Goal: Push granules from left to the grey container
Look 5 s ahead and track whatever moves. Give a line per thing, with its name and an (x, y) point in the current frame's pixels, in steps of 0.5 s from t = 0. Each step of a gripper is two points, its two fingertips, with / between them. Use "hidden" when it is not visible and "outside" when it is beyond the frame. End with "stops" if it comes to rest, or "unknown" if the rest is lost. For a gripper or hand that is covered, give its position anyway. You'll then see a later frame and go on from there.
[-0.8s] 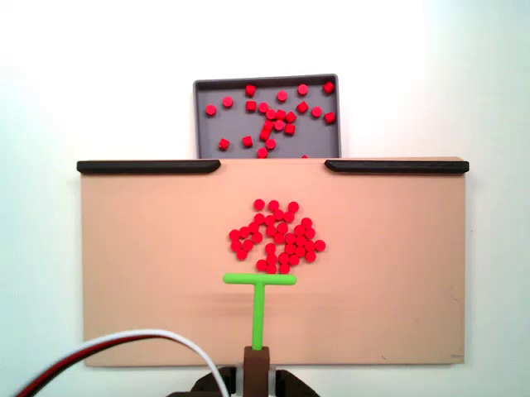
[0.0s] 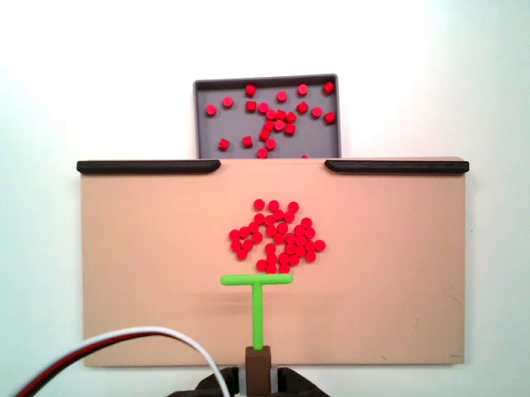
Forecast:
green T-shaped pusher tool: (258, 321) (255, 320) (251, 319) (248, 318) (236, 328) (223, 338) (206, 327) (176, 293) (157, 277) (172, 266) (187, 255)
black robot gripper: (238, 370)/(278, 370) (236, 369)/(276, 368) (234, 368)/(273, 367) (232, 367)/(271, 366) (207, 370)/(240, 377) (183, 372)/(209, 388) (157, 345)/(174, 370) (123, 292)/(131, 321) (105, 272)/(110, 301) (122, 260)/(127, 289) (139, 249)/(144, 277)

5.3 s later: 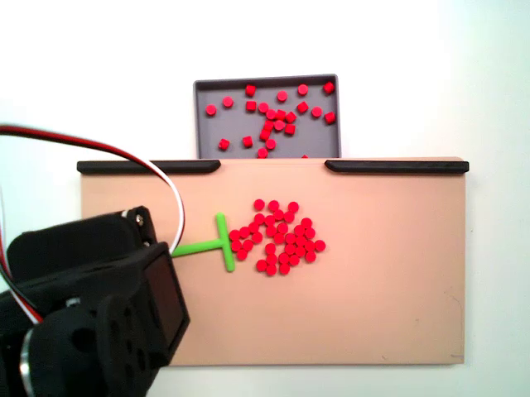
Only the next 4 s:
green T-shaped pusher tool: (195, 249) (207, 240) (224, 227) (231, 217) (238, 208) (246, 193) (252, 205) (253, 327) (247, 349)
pile of red granules: (278, 237) (281, 237) (284, 234) (286, 232) (288, 229) stops
black robot gripper: (149, 241)/(154, 270) (164, 237)/(172, 264) (178, 232)/(190, 257) (190, 228)/(206, 251) (201, 225)/(221, 245) (207, 223)/(233, 240) (214, 251)/(245, 265) (227, 374)/(263, 380) (225, 395)/(266, 395)

